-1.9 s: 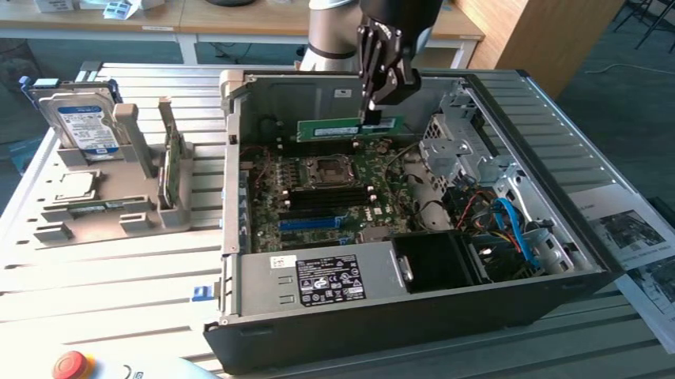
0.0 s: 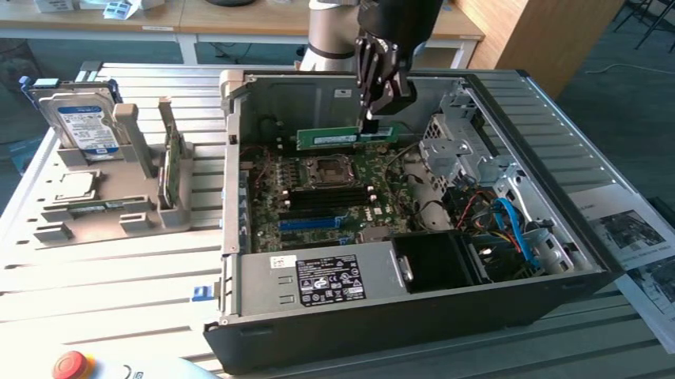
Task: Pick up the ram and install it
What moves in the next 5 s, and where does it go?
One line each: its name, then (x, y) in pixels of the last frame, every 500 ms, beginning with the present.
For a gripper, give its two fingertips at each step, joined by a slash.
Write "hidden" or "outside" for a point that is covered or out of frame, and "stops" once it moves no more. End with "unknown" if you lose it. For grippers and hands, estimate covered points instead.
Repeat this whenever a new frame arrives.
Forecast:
green RAM stick: (348, 138) (347, 142) (347, 142) (347, 142) (346, 141) (345, 139) (344, 137) (343, 132) (342, 128) stops
gripper: (365, 131)/(365, 132) (364, 135)/(364, 136) (363, 135)/(364, 136) (363, 135)/(363, 136) (362, 135)/(362, 136) (362, 135)/(362, 136) (360, 130)/(360, 131) (358, 124)/(358, 125) (356, 120)/(356, 120) stops

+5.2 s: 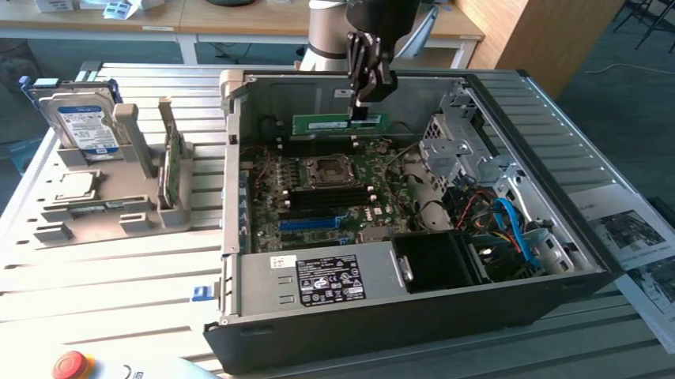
green RAM stick: (341, 124) (341, 124) (340, 127) (340, 127) (340, 127) (340, 127) (340, 129) (339, 130) (339, 135) (338, 139) (337, 142)
gripper: (355, 117)/(355, 118) (355, 117)/(355, 118) (354, 120)/(354, 120) (354, 121)/(354, 122) (354, 121)/(354, 122) (354, 121)/(354, 122) (354, 121)/(354, 122) (353, 125)/(353, 125) (352, 129)/(353, 130) (351, 134)/(352, 134) (351, 137)/(351, 138)

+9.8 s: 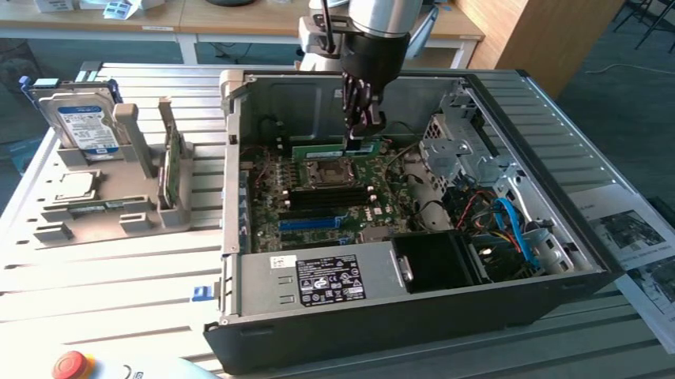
green RAM stick: (335, 152) (335, 152) (335, 153) (335, 154) (335, 155) (334, 156) (334, 158) (334, 160) (333, 163) stops
gripper: (349, 147)/(349, 148) (349, 148)/(349, 149) (349, 148)/(349, 149) (349, 149)/(349, 150) (348, 151)/(349, 152) (348, 152)/(348, 153) (348, 154)/(348, 154) (347, 156)/(348, 157) (347, 159)/(347, 160) stops

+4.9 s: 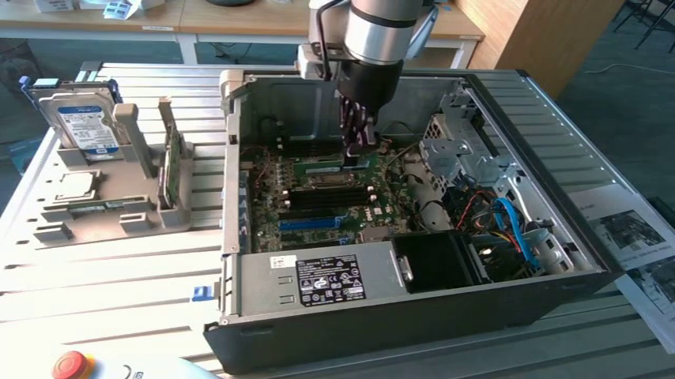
green RAM stick: (333, 166) (333, 168) (332, 170) (331, 172) (331, 173) (331, 175) (331, 176) stops
gripper: (346, 164)/(346, 164) (346, 165)/(346, 166) (346, 167)/(346, 168) (345, 169)/(346, 169) (345, 170)/(345, 171) (345, 172)/(345, 173) stops

